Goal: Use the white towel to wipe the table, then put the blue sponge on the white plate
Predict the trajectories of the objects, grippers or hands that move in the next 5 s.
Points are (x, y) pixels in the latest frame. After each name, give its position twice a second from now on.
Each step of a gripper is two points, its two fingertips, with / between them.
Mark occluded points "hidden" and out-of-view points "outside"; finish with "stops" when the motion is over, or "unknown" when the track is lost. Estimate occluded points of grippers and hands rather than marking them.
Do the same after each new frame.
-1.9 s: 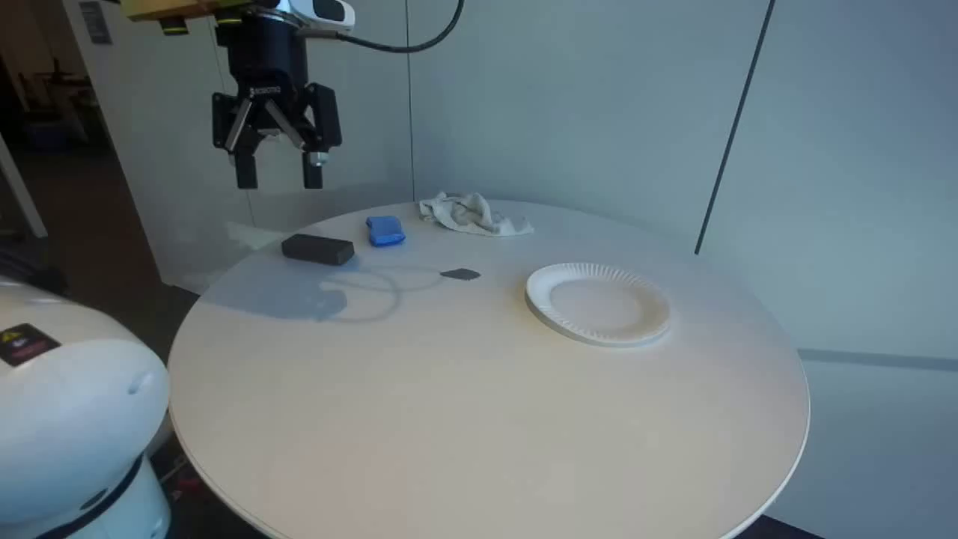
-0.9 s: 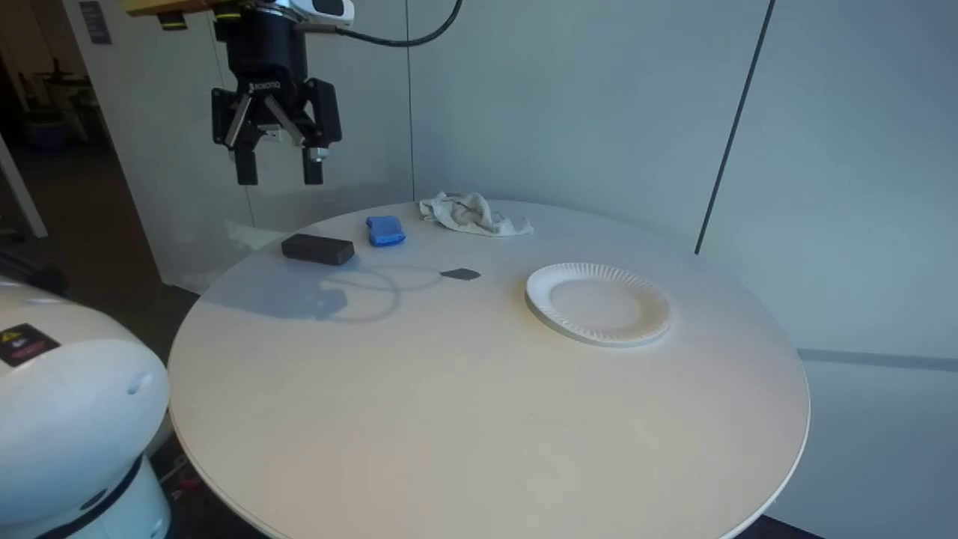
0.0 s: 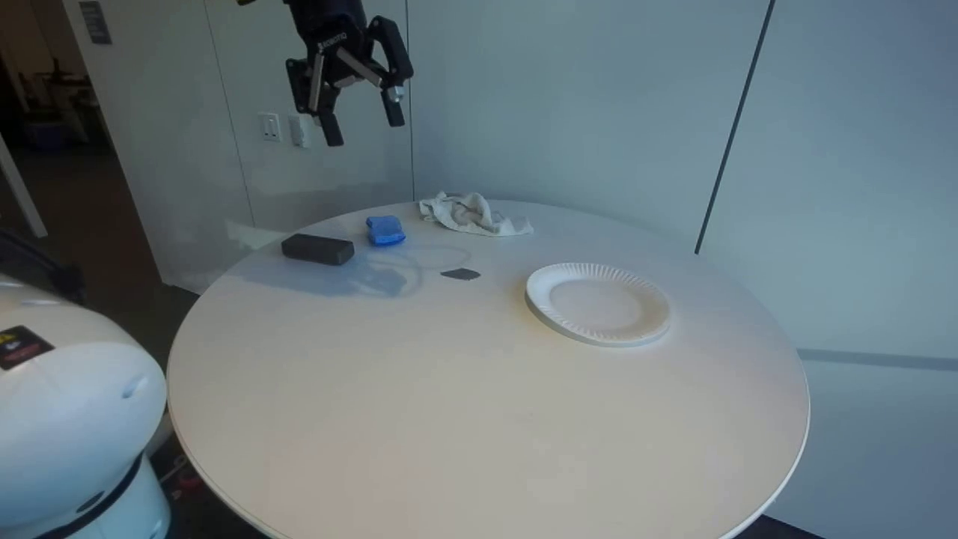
white towel: (470, 216) (470, 216) (470, 216) (470, 216) (470, 216) (472, 217) (479, 217) (486, 217) (477, 228) (452, 250) (446, 265)
gripper: (399, 125)/(342, 145) (464, 83)/(409, 108) (484, 115)/(435, 132) (481, 152)/(439, 164) (491, 168)/(453, 178) (488, 215)/(453, 221) (493, 222)/(471, 227) (494, 209)/(488, 210) (483, 184)/(476, 185) (420, 212)/(412, 211) (428, 276)/(422, 275)

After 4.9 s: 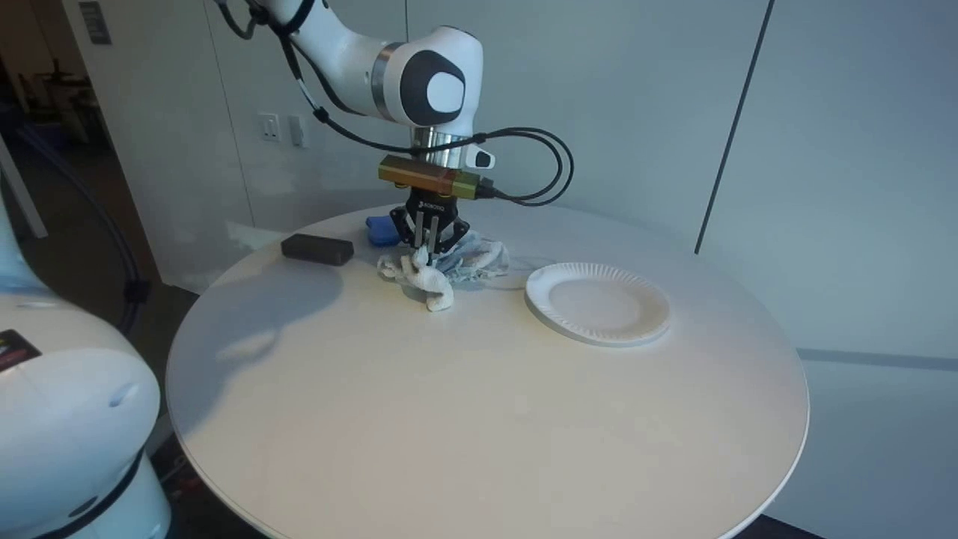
white towel: (443, 266) (465, 257) (478, 250) (482, 246) (445, 262) (410, 281) (463, 264) (493, 252) (493, 256) (469, 260) (483, 275)
white paper plate: (599, 302) (599, 302) (599, 302) (599, 302) (599, 302) (601, 303) (612, 304) (620, 305) stops
gripper: (426, 270)/(419, 268) (459, 254)/(453, 253) (496, 222)/(490, 222) (477, 250)/(471, 249) (421, 273)/(415, 270) (379, 295)/(374, 292) (499, 260)/(493, 259) (465, 222)/(459, 221) (452, 256)/(446, 254) (425, 262)/(419, 260) (408, 284)/(403, 282)

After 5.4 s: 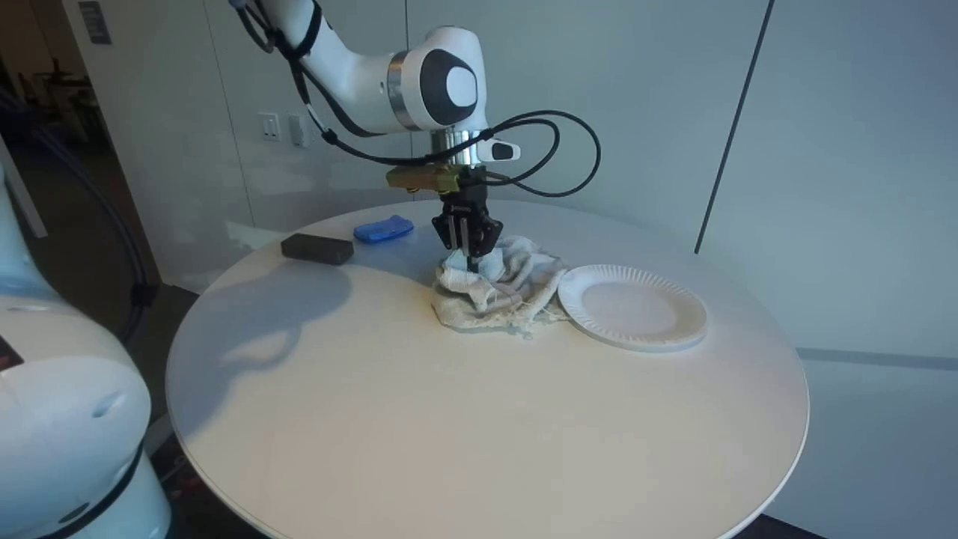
white towel: (497, 287) (519, 254) (529, 210) (497, 189) (483, 199) (481, 216) stops
gripper: (473, 276)/(467, 275) (502, 216)/(496, 216) (525, 151)/(519, 154) (495, 113)/(490, 116) (479, 160)/(469, 165) (498, 148)/(466, 160) (468, 134)/(420, 140) (429, 174)/(378, 176) (420, 176)/(373, 181) (408, 181)/(368, 191) (409, 213)/(372, 220)

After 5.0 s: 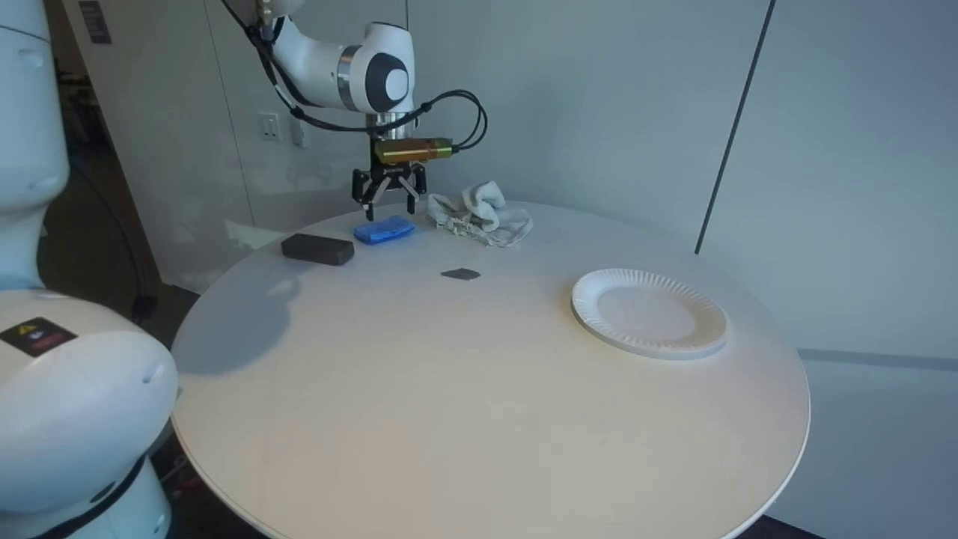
blue sponge: (383, 229) (383, 229) (383, 229) (383, 229) (384, 229) (389, 230) (397, 231) (402, 230) (409, 226) (433, 208) (457, 190)
gripper: (409, 213)/(372, 220) (408, 223)/(369, 226) (405, 216)/(364, 218) (403, 228)/(360, 228) (389, 223)/(349, 213) (405, 229)/(365, 226) (404, 228)/(372, 230) (405, 228)/(381, 229) (399, 226)/(392, 226) (416, 205)/(414, 205) (445, 175)/(443, 175)

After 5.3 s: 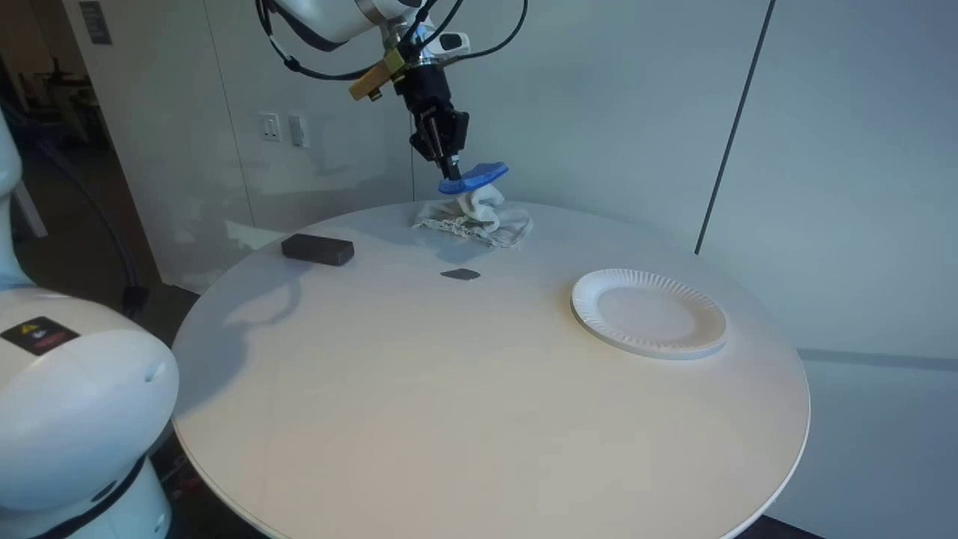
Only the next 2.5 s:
blue sponge: (473, 178) (557, 201) (616, 207) (642, 208) (647, 237) (633, 280)
gripper: (455, 179)/(453, 180) (536, 205)/(534, 207) (600, 219)/(597, 220) (618, 211)/(615, 212) (634, 228)/(626, 230) (623, 212)/(593, 218)

